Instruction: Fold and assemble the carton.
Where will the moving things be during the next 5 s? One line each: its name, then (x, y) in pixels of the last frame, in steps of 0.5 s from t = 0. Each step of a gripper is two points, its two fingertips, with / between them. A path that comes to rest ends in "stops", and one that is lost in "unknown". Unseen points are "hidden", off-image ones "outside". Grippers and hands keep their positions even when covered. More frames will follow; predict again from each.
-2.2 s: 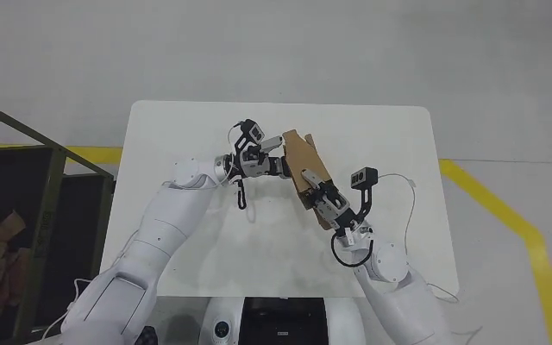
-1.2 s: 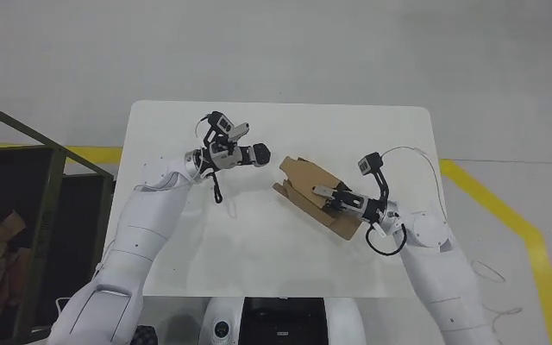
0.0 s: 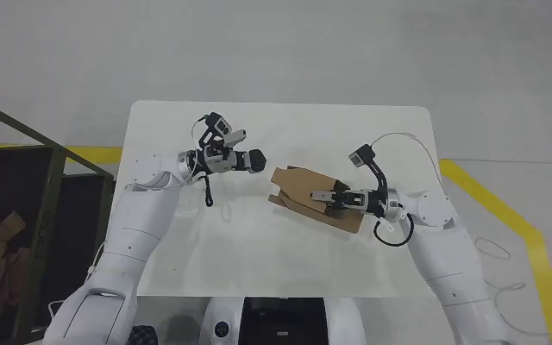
brown cardboard carton: (313, 198) (314, 198) (310, 201) (310, 200) (309, 199) (308, 200) (304, 209) (300, 216) (304, 207) (309, 196) (318, 184)
robot's left gripper: (265, 161)/(243, 132) (274, 179)/(254, 149) (279, 181)/(255, 147) (290, 183)/(273, 151) (292, 177)/(278, 149) (283, 174)/(263, 147) (283, 174)/(266, 148) (290, 179)/(274, 152) (286, 173)/(267, 146) (289, 183)/(272, 155) (291, 187)/(275, 160)
robot's right gripper: (310, 195)/(310, 195) (310, 197)/(310, 197) (305, 200)/(305, 200) (297, 200)/(297, 200) (296, 198)/(296, 198) (306, 196)/(306, 196) (304, 208)/(304, 209) (297, 219)/(296, 219) (303, 206)/(302, 206) (308, 190)/(308, 191) (316, 178)/(315, 178)

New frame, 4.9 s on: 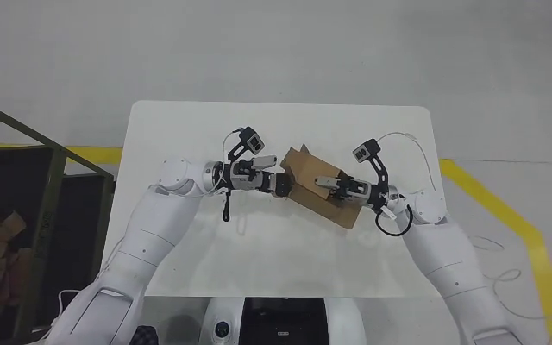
brown cardboard carton: (318, 185) (317, 183) (315, 181) (317, 180) (327, 182) (327, 196) (321, 203) (315, 211) (316, 209) (317, 207) (327, 195)
robot's left gripper: (291, 186)/(274, 159) (294, 190)/(279, 162) (295, 188)/(279, 159) (293, 185)/(276, 156) (284, 180)/(264, 152) (271, 178)/(254, 149) (283, 184)/(262, 152) (288, 190)/(265, 158) (293, 194)/(271, 161) (291, 188)/(267, 156) (289, 190)/(264, 158)
robot's right gripper: (315, 180)/(315, 180) (318, 172)/(318, 172) (310, 180)/(310, 181) (303, 184)/(303, 184) (321, 178)/(321, 178) (325, 198)/(325, 198) (315, 212)/(315, 212) (307, 214)/(307, 214) (307, 213)/(307, 213) (310, 209)/(309, 209) (315, 203)/(315, 203)

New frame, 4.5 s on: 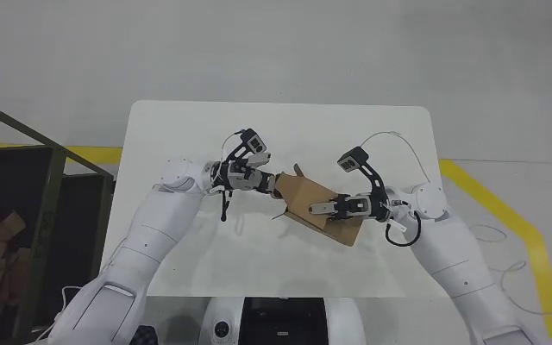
brown cardboard carton: (317, 207) (327, 195) (332, 189) (330, 190) (324, 198) (318, 204) (322, 203) (317, 214) (306, 229) (310, 221) (312, 212)
robot's left gripper: (291, 188)/(267, 156) (289, 190)/(264, 158) (288, 193)/(263, 161) (289, 189)/(264, 158) (288, 185)/(261, 154) (295, 194)/(270, 162) (292, 189)/(266, 158) (280, 175)/(252, 146) (285, 173)/(260, 143) (288, 180)/(260, 148) (291, 190)/(265, 156)
robot's right gripper: (310, 209)/(309, 209) (315, 203)/(315, 203) (328, 184)/(328, 184) (321, 189)/(320, 189) (317, 196)/(316, 196) (310, 205)/(310, 205) (315, 202)/(314, 202) (312, 215)/(312, 215) (302, 234)/(302, 234) (303, 220)/(303, 220) (306, 210)/(305, 211)

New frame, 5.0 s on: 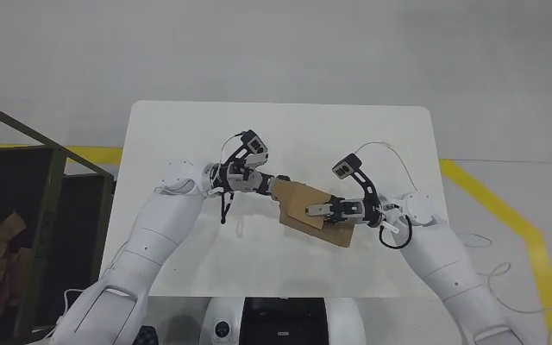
brown cardboard carton: (312, 212) (315, 211) (317, 210) (316, 210) (315, 211) (317, 212) (321, 214) (326, 216) (329, 216) (327, 217) (325, 219)
robot's left gripper: (291, 190)/(265, 156) (288, 185)/(261, 152) (287, 191)/(258, 155) (290, 193)/(261, 157) (293, 194)/(267, 158) (296, 196)/(270, 160) (286, 178)/(262, 151) (277, 159)/(273, 164) (276, 134)/(274, 174) (277, 136)/(278, 174) (290, 144)/(288, 192)
robot's right gripper: (306, 210)/(305, 211) (310, 209)/(310, 209) (311, 208)/(311, 209) (310, 209)/(310, 210) (308, 210)/(308, 210) (309, 209)/(309, 210) (312, 212)/(312, 213) (320, 212)/(320, 213) (324, 209)/(324, 209) (324, 209)/(324, 209) (316, 214)/(316, 214)

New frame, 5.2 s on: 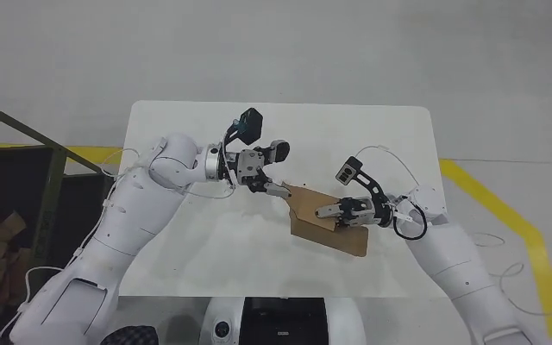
robot's left gripper: (289, 150)/(289, 198) (286, 155)/(287, 199) (291, 167)/(290, 209) (293, 174)/(291, 216) (297, 171)/(295, 214) (298, 173)/(296, 215) (303, 173)/(300, 216) (305, 174)/(302, 217) (307, 173)/(304, 216) (308, 173)/(306, 216) (295, 169)/(295, 210)

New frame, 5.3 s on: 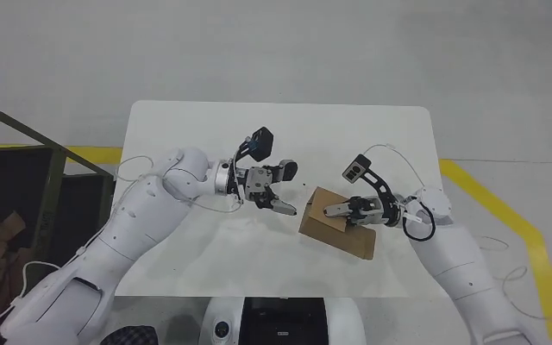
brown cardboard carton: (334, 222) (331, 223) (330, 223) (329, 219) (327, 217) (324, 217) (323, 218) (323, 219) (323, 220) (323, 219) (322, 215)
robot's left gripper: (297, 170)/(294, 215) (310, 176)/(304, 233) (310, 181)/(301, 238) (308, 177)/(297, 233) (310, 178)/(301, 235) (311, 180)/(301, 236) (311, 183)/(303, 237) (313, 189)/(305, 238) (312, 191)/(306, 237) (313, 193)/(307, 234) (309, 191)/(305, 230)
robot's right gripper: (324, 212)/(324, 212) (319, 216)/(319, 216) (317, 217)/(317, 217) (316, 213)/(316, 214) (313, 209)/(313, 209) (308, 214)/(308, 215) (307, 215)/(307, 215) (306, 215)/(306, 215) (306, 215)/(306, 215) (305, 214)/(305, 214) (312, 206)/(305, 213)

